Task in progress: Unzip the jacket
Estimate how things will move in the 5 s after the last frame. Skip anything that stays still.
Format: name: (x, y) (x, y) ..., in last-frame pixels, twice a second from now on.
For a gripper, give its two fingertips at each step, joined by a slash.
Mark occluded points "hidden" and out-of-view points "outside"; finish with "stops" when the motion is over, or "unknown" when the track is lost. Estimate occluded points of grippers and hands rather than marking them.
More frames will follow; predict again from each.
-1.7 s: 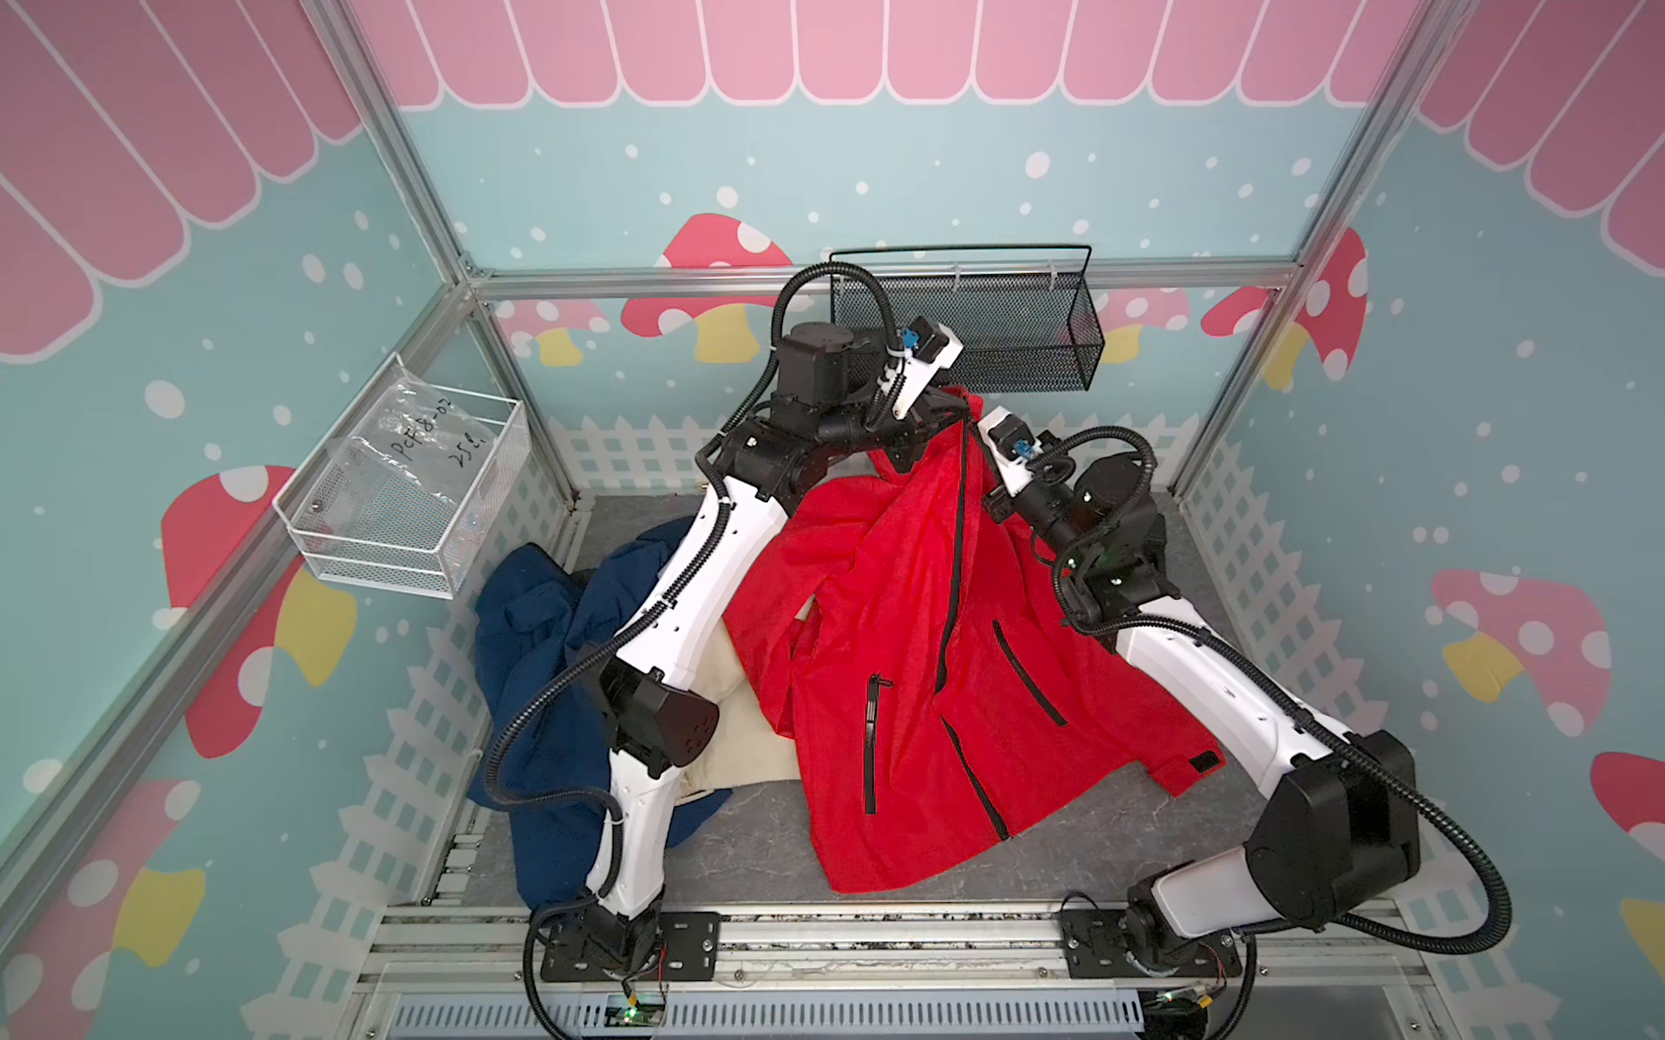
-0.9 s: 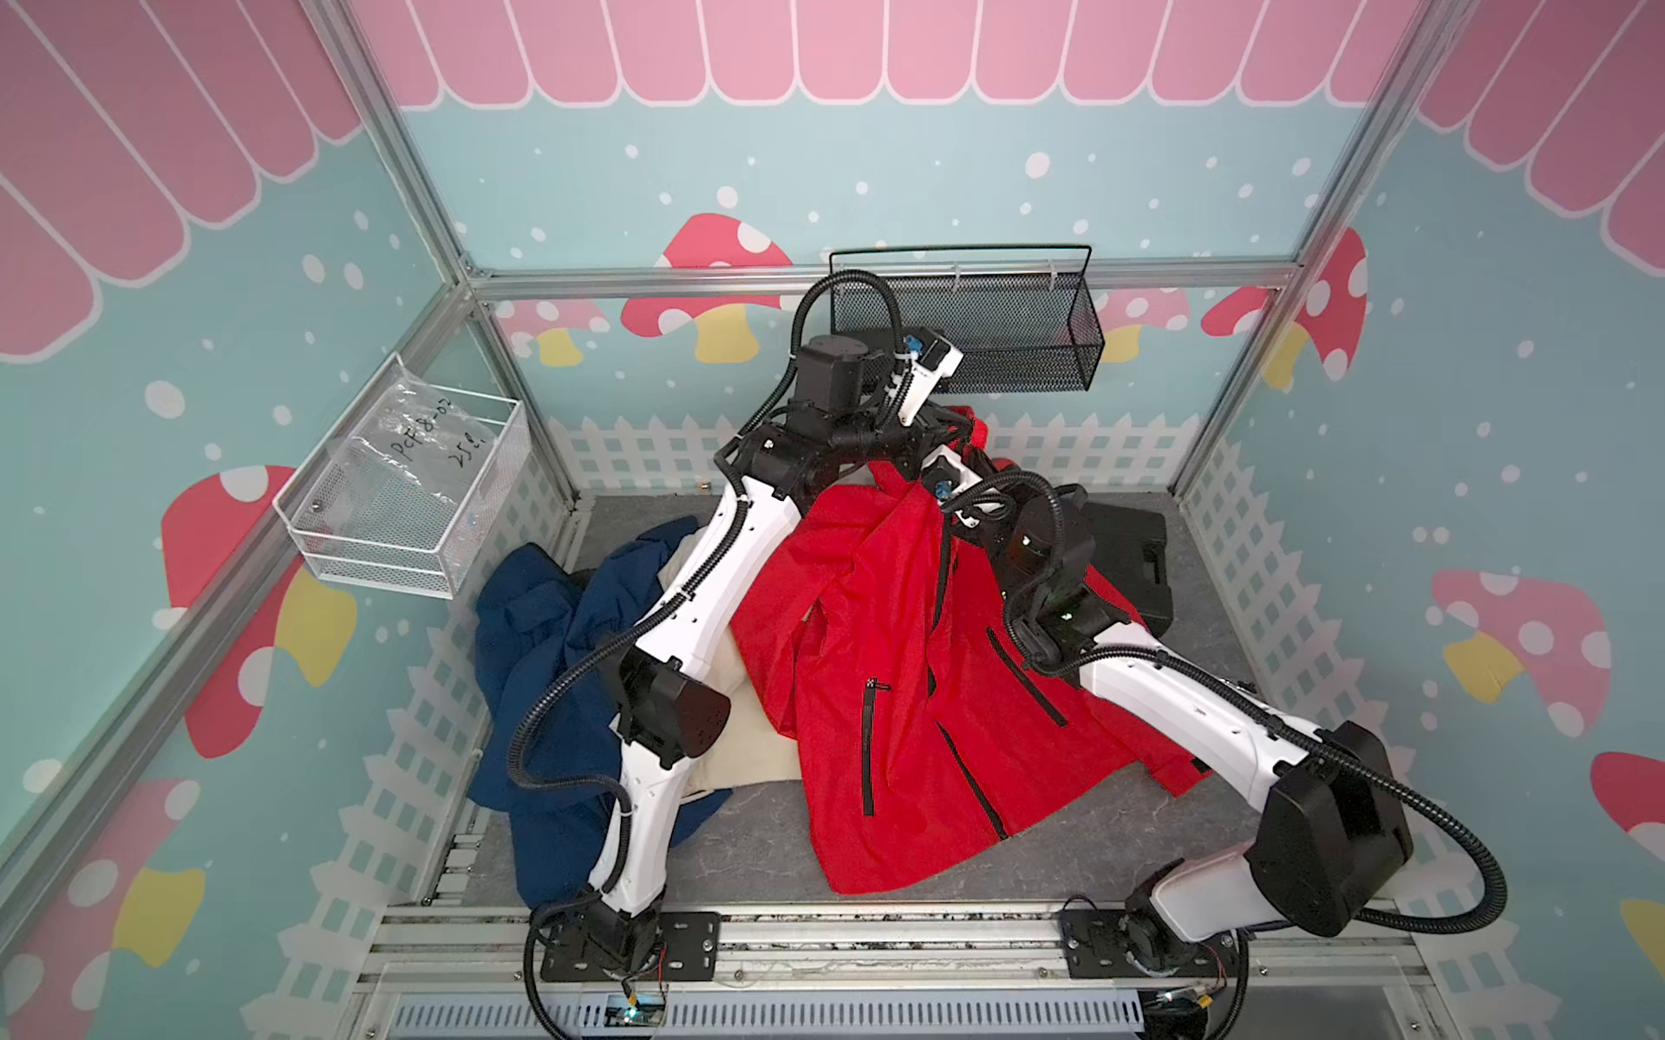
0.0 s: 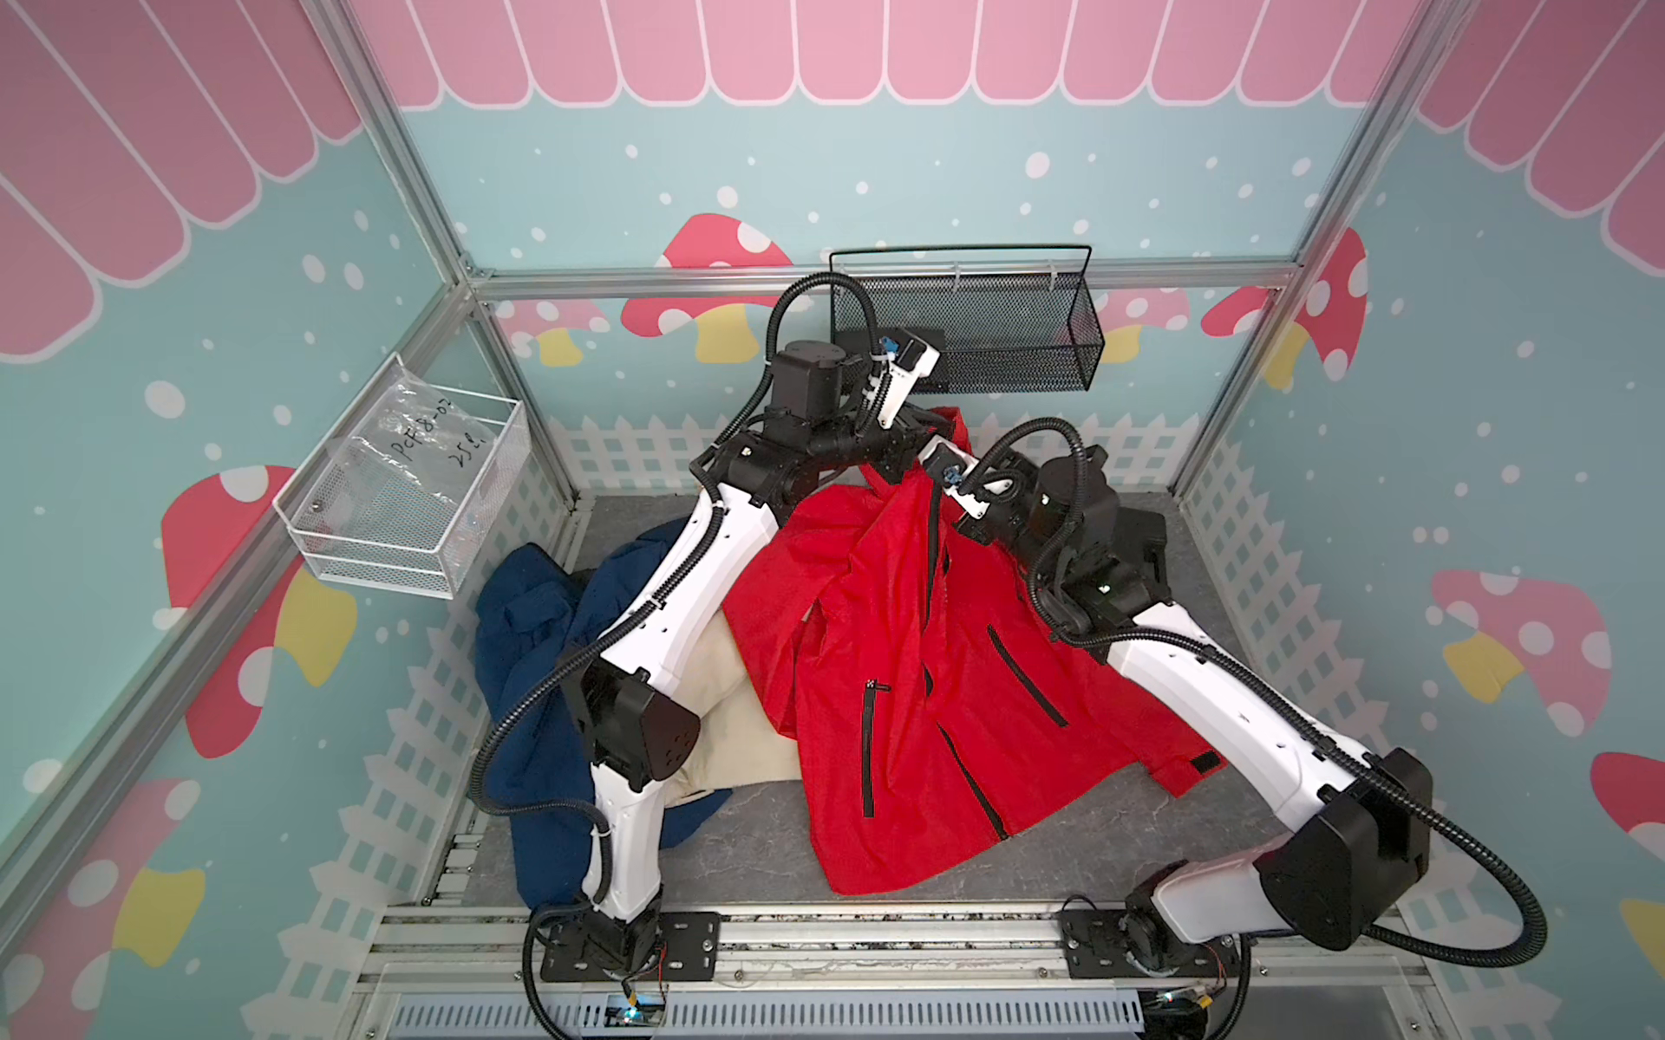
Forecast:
red jacket: (947, 655) (944, 650) (942, 650) (929, 634) (929, 627) (924, 616) (910, 600) stops
left gripper: (950, 421)/(950, 432) (939, 406)/(939, 416) (939, 403)/(939, 413) (929, 372)/(929, 382) (916, 351)/(916, 361) (898, 338)/(898, 348) (868, 316)/(868, 327) (850, 307)/(850, 317) (845, 305)/(845, 316) (842, 320)/(842, 330) (836, 325)/(836, 335)
right gripper: (934, 452)/(942, 447) (931, 437)/(939, 432) (934, 434)/(942, 429) (926, 486)/(934, 481) (931, 517)/(939, 512) (944, 567)/(952, 562) (955, 618)/(963, 613) (963, 652)/(971, 647) (968, 677)/(976, 672) (968, 692)/(976, 687) (971, 708)/(979, 702)

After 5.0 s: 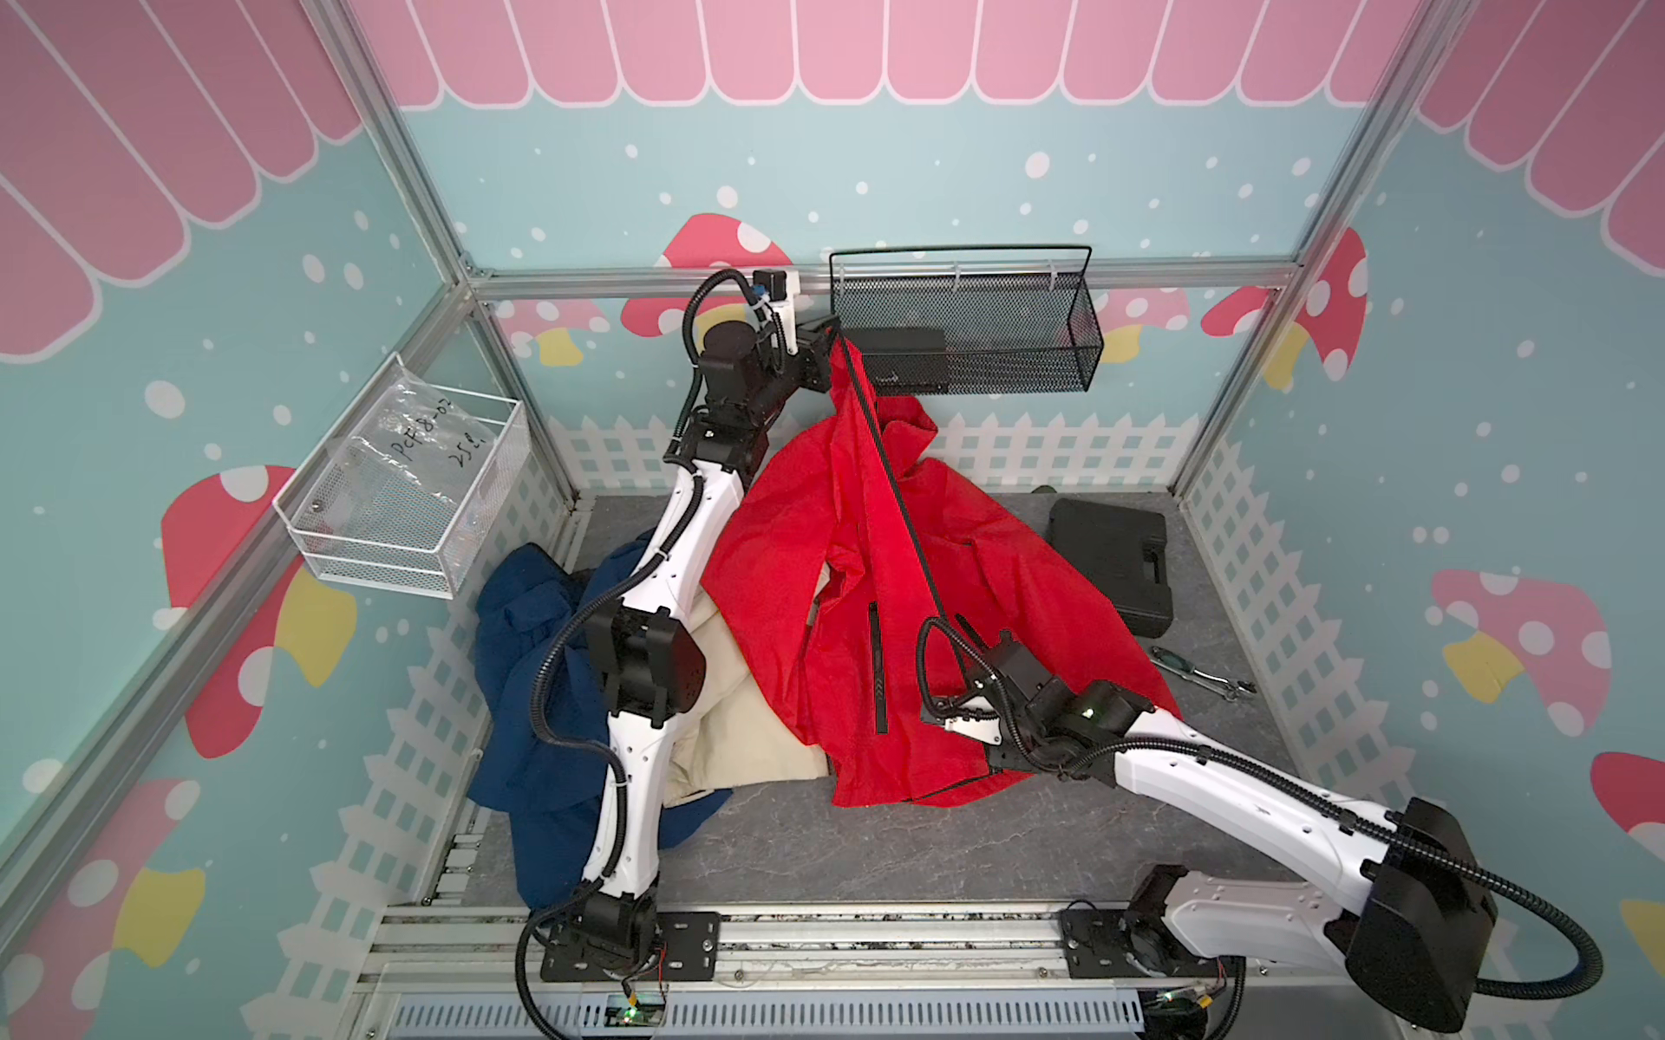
red jacket: (911, 606) (918, 603) (926, 614) (931, 624) (935, 629) (937, 629) (941, 629) (958, 629) (1008, 627) stops
left gripper: (838, 325)/(838, 335) (817, 322)/(817, 333) (773, 346)/(773, 356) (766, 388)/(760, 425) (759, 490)/(763, 525) (776, 580)/(791, 602) (814, 596)/(826, 610) (830, 600)/(839, 613) (874, 547)/(882, 564) (867, 506)/(873, 533) (845, 473)/(848, 510)
right gripper: (970, 705)/(978, 699) (981, 749)/(989, 744) (991, 762)/(999, 754) (1007, 680)/(1020, 674) (1001, 606)/(1014, 611) (962, 584)/(974, 597) (948, 573)/(959, 584) (991, 559)/(999, 569) (1047, 534)/(1051, 550) (1055, 519)/(1057, 543) (1051, 507)/(1051, 538)

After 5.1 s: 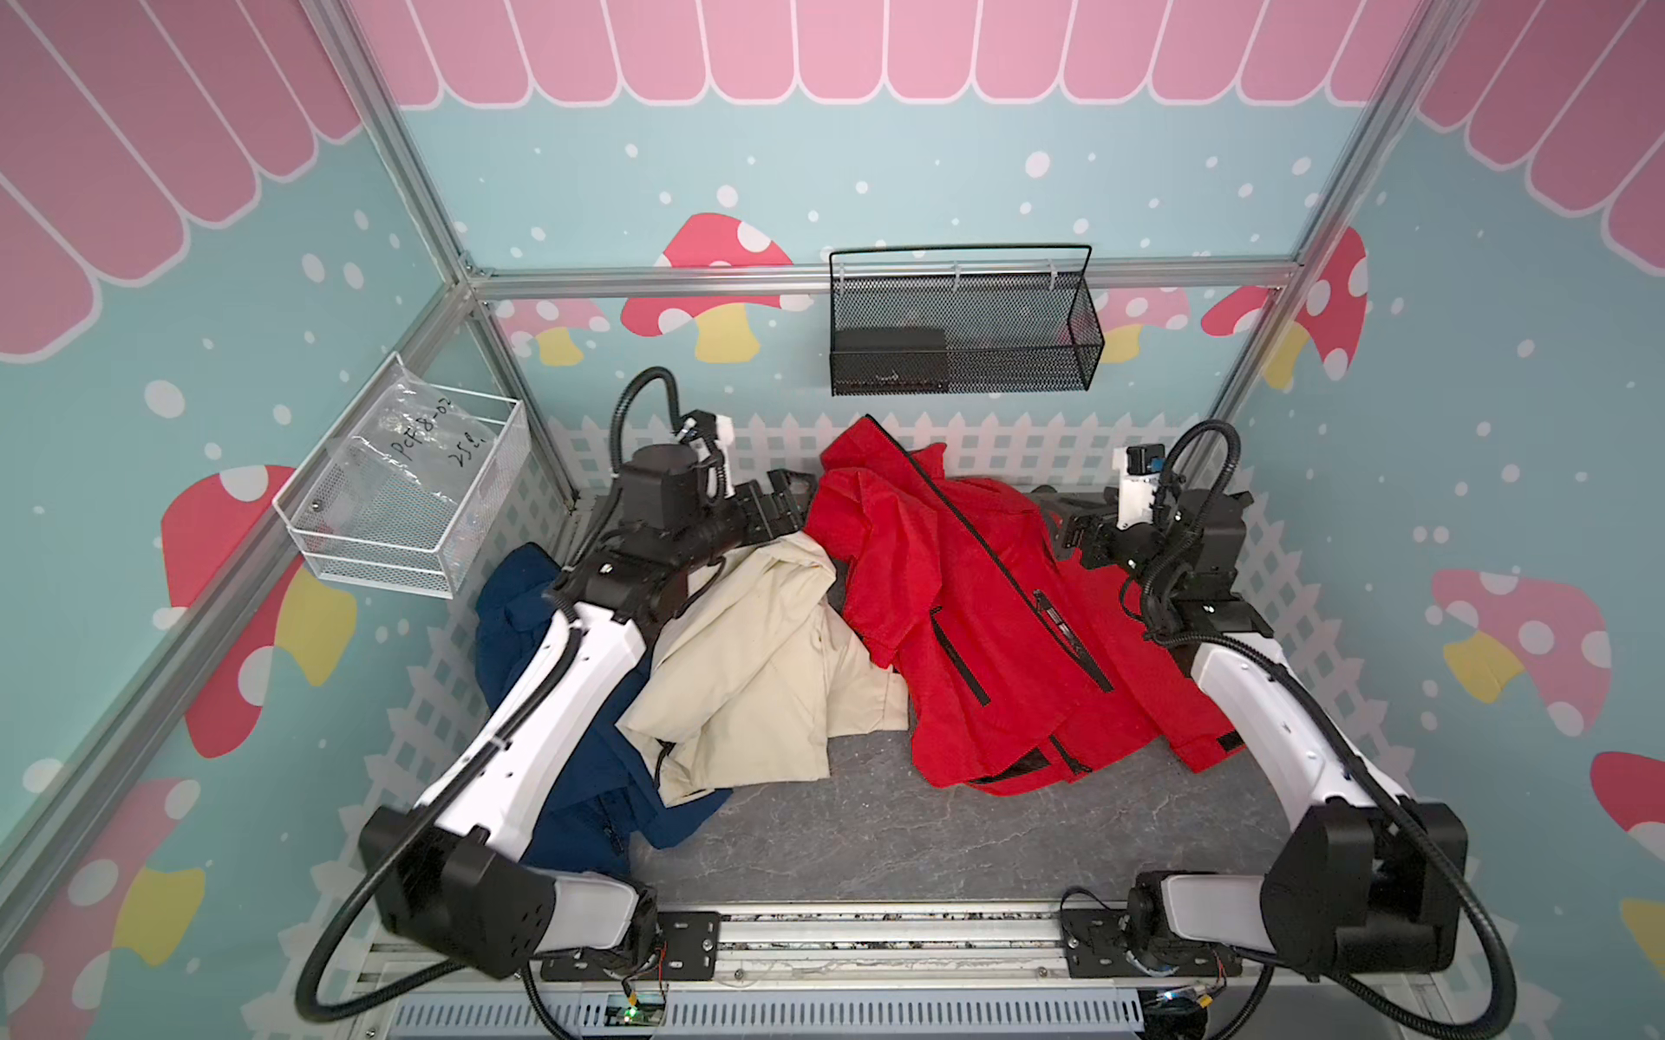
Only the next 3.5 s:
left gripper: (804, 478)/(807, 520) (705, 582)/(715, 634) (684, 614)/(702, 658) (691, 623)/(707, 669) (697, 604)/(710, 653) stops
right gripper: (1061, 520)/(1061, 554) (1067, 590)/(1072, 632) (1072, 614)/(1072, 655) (1067, 630)/(1072, 664) (1064, 650)/(1067, 681) stops

